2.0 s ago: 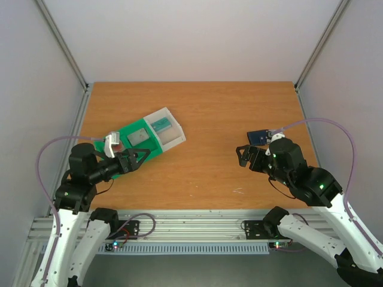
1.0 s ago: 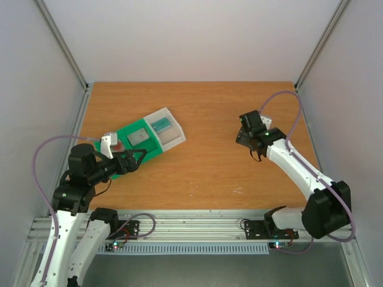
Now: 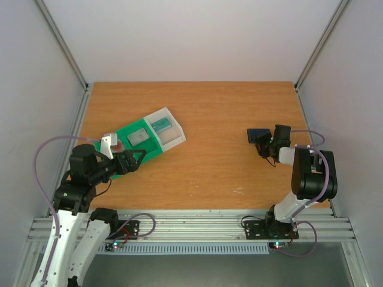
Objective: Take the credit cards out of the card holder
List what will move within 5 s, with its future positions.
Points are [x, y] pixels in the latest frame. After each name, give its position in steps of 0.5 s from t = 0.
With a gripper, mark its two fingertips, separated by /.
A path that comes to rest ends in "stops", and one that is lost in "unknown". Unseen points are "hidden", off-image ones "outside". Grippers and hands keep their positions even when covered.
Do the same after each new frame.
dark blue card holder: [259, 136] [259, 134] [258, 133] [258, 133] [258, 133] [254, 134] [234, 140] [219, 148] [206, 165] [190, 185] [190, 185]
robot's left gripper: [128, 154]/[145, 152] [128, 154]/[145, 152] [128, 154]/[145, 152] [128, 154]/[145, 152] [129, 154]/[145, 152] [131, 154]/[147, 153] [130, 156]/[147, 155] [132, 159]/[147, 157] [132, 161]/[146, 158] [133, 162]/[147, 159] [139, 167]/[150, 164]
robot's right gripper: [253, 138]/[257, 143] [252, 139]/[253, 141] [255, 141]/[255, 141] [256, 134]/[262, 139] [262, 122]/[274, 128] [255, 127]/[267, 130] [235, 133]/[245, 132] [220, 145]/[229, 141] [206, 163]/[214, 156] [192, 182]/[197, 173] [198, 175]/[207, 168]

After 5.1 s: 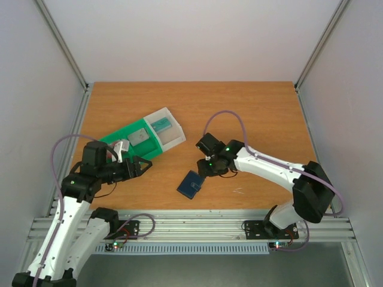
dark blue card holder: [190, 185] [190, 185] [190, 185] [187, 184] [186, 184] [186, 184] [186, 184] [184, 182] [180, 177] [175, 176] [173, 178]
robot's left gripper: [140, 168]/[151, 164] [148, 171]/[159, 168] [150, 174]/[161, 170] [150, 175]/[160, 171] [148, 174]/[158, 170] [146, 174]/[157, 171] [146, 174]/[157, 170] [148, 176]/[158, 171] [156, 175]/[163, 170] [162, 169]/[166, 164] [165, 168]/[165, 168]
robot's right gripper: [200, 175]/[210, 168] [203, 179]/[213, 178] [197, 178]/[206, 178] [184, 170]/[192, 169] [187, 181]/[194, 177] [182, 185]/[189, 181] [186, 185]/[190, 182] [189, 182]/[189, 182] [185, 177]/[185, 177] [177, 176]/[177, 176] [178, 177]/[178, 177]

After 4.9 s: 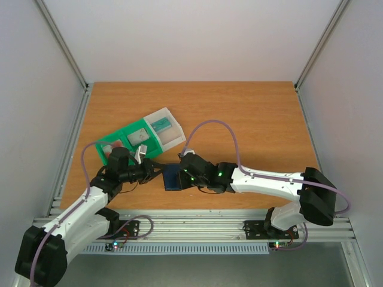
dark blue card holder: [173, 177] [176, 181] [187, 184] [174, 187] [175, 187] [180, 187] [185, 187] [189, 187] [193, 187] stops
robot's left gripper: [165, 168]/[165, 167] [166, 171]/[166, 171] [160, 176]/[168, 170] [162, 178]/[170, 173] [162, 179]/[168, 175] [160, 182]/[165, 179] [161, 183]/[166, 180] [169, 181]/[172, 179] [179, 181]/[180, 181] stops
robot's right gripper: [177, 177]/[177, 177] [187, 179]/[187, 179] [189, 179]/[189, 179] [179, 178]/[179, 178] [192, 180]/[192, 180] [208, 185]/[208, 185] [208, 185]/[208, 185] [208, 184]/[208, 184] [208, 185]/[210, 184] [200, 183]/[210, 177] [185, 193]/[198, 185]

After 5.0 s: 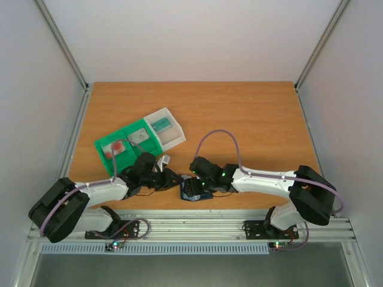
robot's right gripper: [185, 194]/[197, 185] [185, 193]/[197, 185] [192, 191]/[205, 183] [184, 193]/[195, 185] [186, 193]/[194, 187] [197, 190]/[204, 186] [193, 186]/[201, 181] [183, 194]/[193, 187] [187, 192]/[193, 188] [194, 189]/[195, 189] [190, 189]/[190, 189]

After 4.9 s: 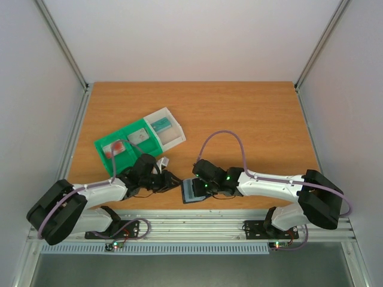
robot's right gripper: [193, 189]/[193, 189] [195, 190]/[196, 190] [208, 188]/[210, 187] [205, 181]/[209, 179] [191, 189]/[195, 186] [195, 192]/[197, 191] [195, 191]/[197, 190] [195, 191]/[197, 190] [195, 191]/[200, 188] [185, 191]/[197, 184] [186, 193]/[196, 187]

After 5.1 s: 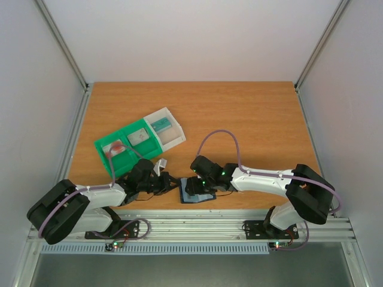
teal credit card: [193, 190] [193, 190] [193, 190] [193, 190] [193, 190] [195, 190] [199, 190] stops
robot's left gripper: [180, 183]/[180, 183] [180, 183]/[180, 183] [180, 184]/[180, 184] [180, 184]/[180, 184] [180, 184]/[180, 184] [180, 184]/[180, 184] [180, 183]/[180, 183] [173, 180]/[178, 179] [178, 180]/[183, 178] [185, 185]/[189, 183] [187, 186]/[191, 185]
robot's right gripper: [187, 192]/[196, 187] [187, 193]/[198, 186] [186, 194]/[197, 187] [185, 195]/[197, 187] [187, 194]/[197, 188] [191, 191]/[199, 186] [201, 188]/[209, 183] [204, 185]/[208, 182] [202, 186]/[205, 184] [207, 189]/[209, 188] [206, 190]/[208, 189]

